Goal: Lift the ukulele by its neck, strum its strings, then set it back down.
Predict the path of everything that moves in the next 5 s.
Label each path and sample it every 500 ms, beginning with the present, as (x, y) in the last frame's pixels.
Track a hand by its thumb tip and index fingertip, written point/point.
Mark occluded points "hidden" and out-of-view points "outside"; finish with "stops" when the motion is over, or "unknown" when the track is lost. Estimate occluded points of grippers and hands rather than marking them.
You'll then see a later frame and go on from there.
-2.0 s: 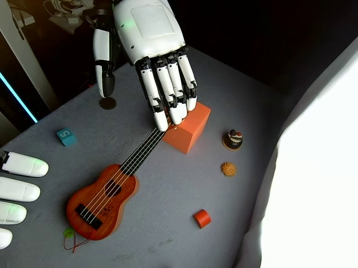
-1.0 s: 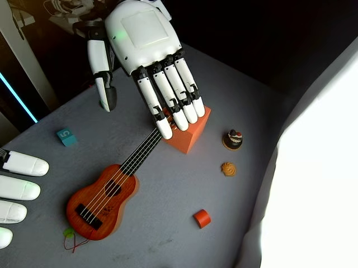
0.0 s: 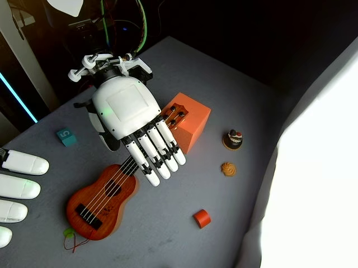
small wooden ukulele: (119, 180) (119, 180) (119, 180) (119, 180) (119, 180) (119, 180) (119, 179) (119, 173) (108, 163) (99, 151) (84, 144)
left robot hand: (0, 138)/(49, 167) (0, 138)/(49, 166) (0, 138)/(49, 167) (0, 138)/(49, 167) (0, 138)/(48, 167) (0, 138)/(49, 166) (0, 138)/(49, 166) (0, 141)/(50, 170) (0, 154)/(48, 184) (0, 159)/(41, 189) (0, 143)/(49, 170)
right robot hand: (115, 150)/(156, 185) (124, 155)/(169, 186) (127, 158)/(173, 191) (131, 158)/(176, 193) (136, 157)/(172, 187) (141, 155)/(163, 178) (147, 156)/(153, 167) (145, 151)/(150, 163) (140, 143)/(143, 154) (136, 131)/(139, 143) (124, 125)/(127, 138)

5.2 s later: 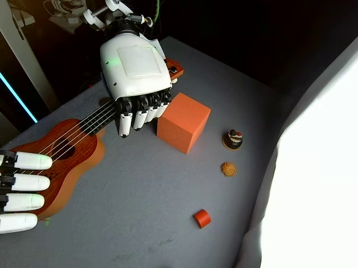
small wooden ukulele: (78, 141) (78, 140) (82, 133) (81, 131) (80, 129) (90, 130) (104, 131) (99, 135) (88, 142) (92, 148) (93, 154)
left robot hand: (0, 137)/(52, 162) (0, 127)/(60, 151) (0, 122)/(64, 145) (0, 97)/(58, 117) (0, 73)/(52, 89) (0, 121)/(48, 146) (0, 135)/(46, 160) (0, 126)/(48, 148) (0, 120)/(48, 141) (0, 114)/(49, 133) (0, 109)/(49, 127)
right robot hand: (119, 123)/(123, 137) (119, 123)/(122, 137) (121, 121)/(125, 135) (124, 120)/(127, 135) (126, 119)/(129, 135) (133, 117)/(138, 131) (138, 110)/(147, 125) (126, 111)/(135, 127) (113, 119)/(123, 135) (110, 123)/(123, 140) (102, 133)/(124, 143)

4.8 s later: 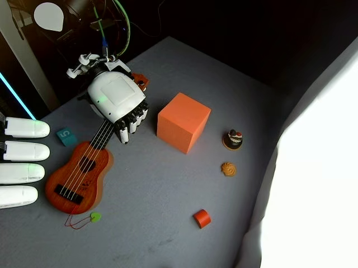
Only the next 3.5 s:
small wooden ukulele: (93, 151) (92, 159) (95, 171) (100, 176) stops
left robot hand: (0, 111)/(49, 129) (0, 107)/(49, 124) (0, 105)/(49, 122) (0, 107)/(49, 125) (0, 109)/(48, 131) outside outside outside
right robot hand: (108, 126)/(124, 143) (97, 143)/(127, 145) (93, 156)/(137, 157) (81, 159)/(139, 172) (81, 159)/(142, 176) (85, 141)/(134, 152) (82, 125)/(130, 136) (78, 116)/(129, 128)

